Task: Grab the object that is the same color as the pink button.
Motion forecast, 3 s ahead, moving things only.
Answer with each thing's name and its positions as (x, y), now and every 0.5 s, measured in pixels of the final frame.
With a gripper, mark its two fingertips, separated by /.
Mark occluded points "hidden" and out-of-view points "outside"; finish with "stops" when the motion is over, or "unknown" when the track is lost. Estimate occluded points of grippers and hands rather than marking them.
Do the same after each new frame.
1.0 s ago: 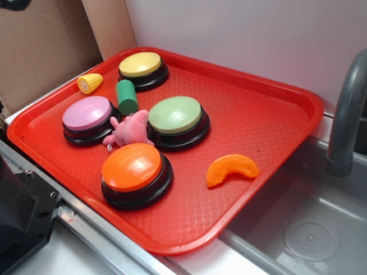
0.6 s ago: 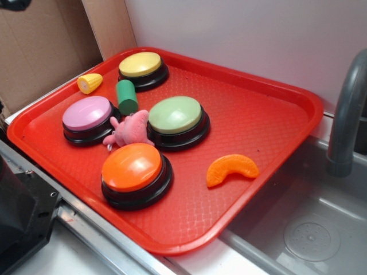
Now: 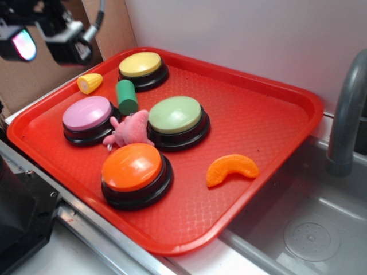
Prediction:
pink plush pig: (130, 131) (130, 131) (130, 131) (130, 131) (127, 132) (101, 84) (85, 55)
robot's right gripper: (34, 61)/(78, 63) (90, 97)/(132, 99) (123, 117)/(162, 120) (128, 120)/(164, 122) (132, 117)/(152, 119) (115, 83)/(128, 84) (74, 4)/(85, 5)

